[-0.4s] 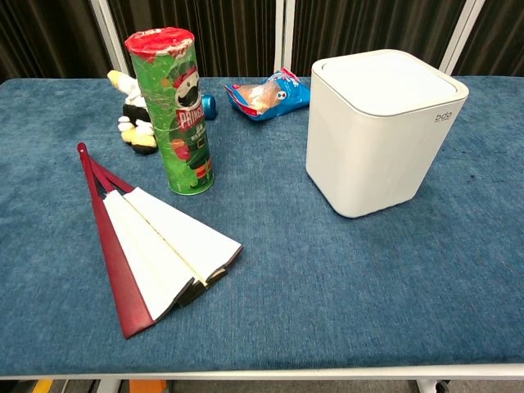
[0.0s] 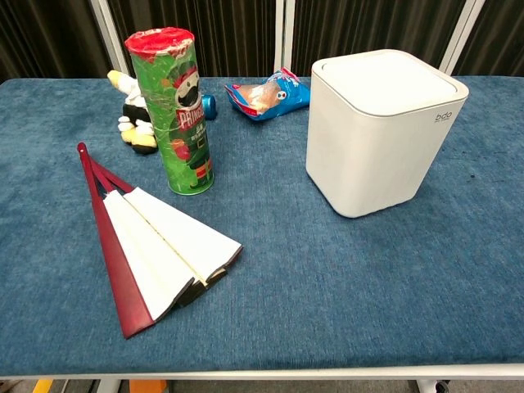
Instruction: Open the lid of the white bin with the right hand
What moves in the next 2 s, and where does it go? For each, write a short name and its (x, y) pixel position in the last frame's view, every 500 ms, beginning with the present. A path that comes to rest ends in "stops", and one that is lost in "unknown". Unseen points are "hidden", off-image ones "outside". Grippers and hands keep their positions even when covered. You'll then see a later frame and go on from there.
white bin lid: (387, 82) (387, 82) (385, 81) (376, 63) (365, 36)

